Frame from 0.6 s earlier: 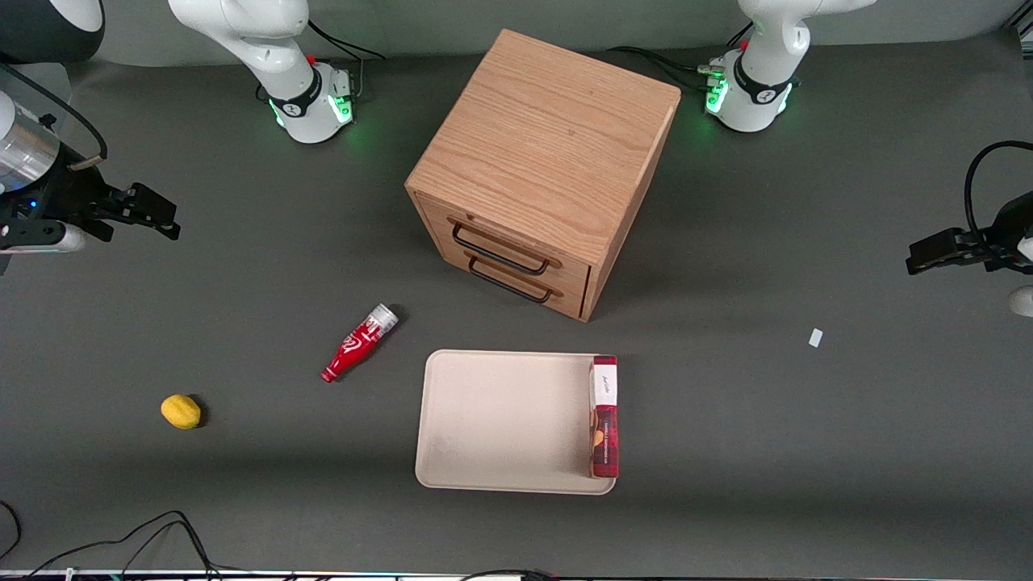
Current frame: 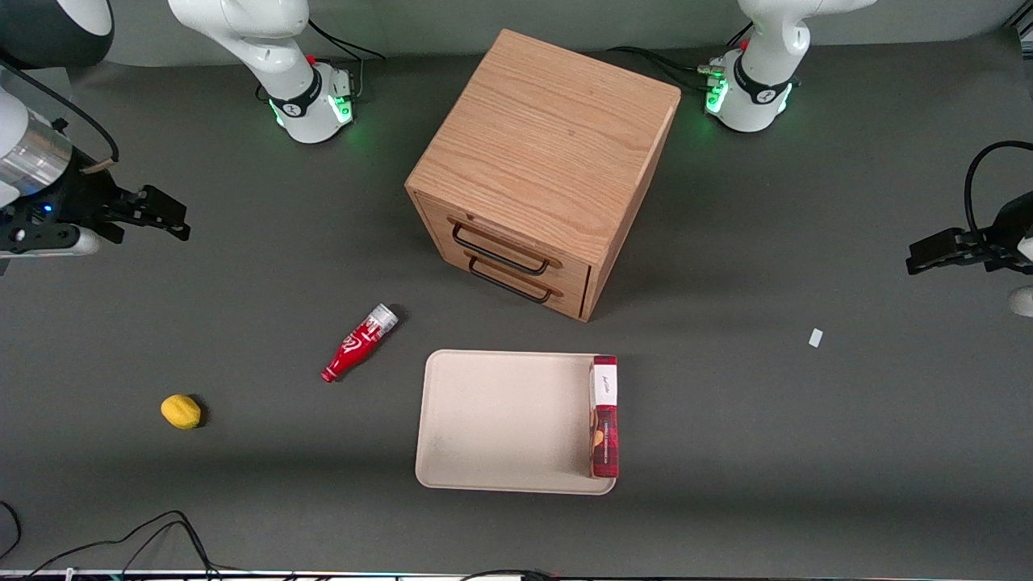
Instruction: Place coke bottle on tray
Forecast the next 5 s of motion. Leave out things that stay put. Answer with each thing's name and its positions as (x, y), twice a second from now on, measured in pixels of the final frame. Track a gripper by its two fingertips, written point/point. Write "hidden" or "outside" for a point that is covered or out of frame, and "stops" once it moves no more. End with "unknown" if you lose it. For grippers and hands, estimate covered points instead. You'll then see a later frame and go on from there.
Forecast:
red coke bottle: (360, 342) (360, 342) (360, 342) (360, 342) (360, 342) (360, 343) (347, 349) (356, 366) (396, 390) (435, 414) (448, 421)
gripper: (126, 239)/(186, 236) (229, 276)/(280, 287) (316, 318)/(352, 342) (339, 326)/(369, 351) (345, 331)/(374, 356) (355, 337)/(371, 352) (346, 346)/(363, 360) (318, 348)/(344, 358) (375, 375)/(406, 372) (430, 418)/(457, 413) (440, 423)/(465, 420)

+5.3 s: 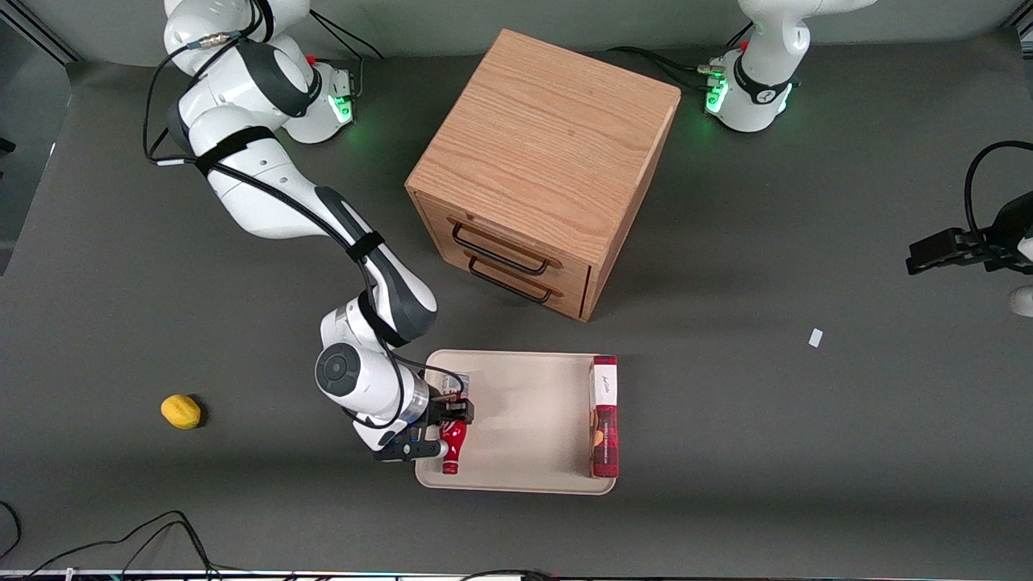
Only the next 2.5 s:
gripper: (445, 423)/(470, 420) (428, 431)/(468, 428) (425, 437)/(467, 434) (348, 430)/(397, 423) (259, 351)/(311, 348) (195, 292)/(252, 293)

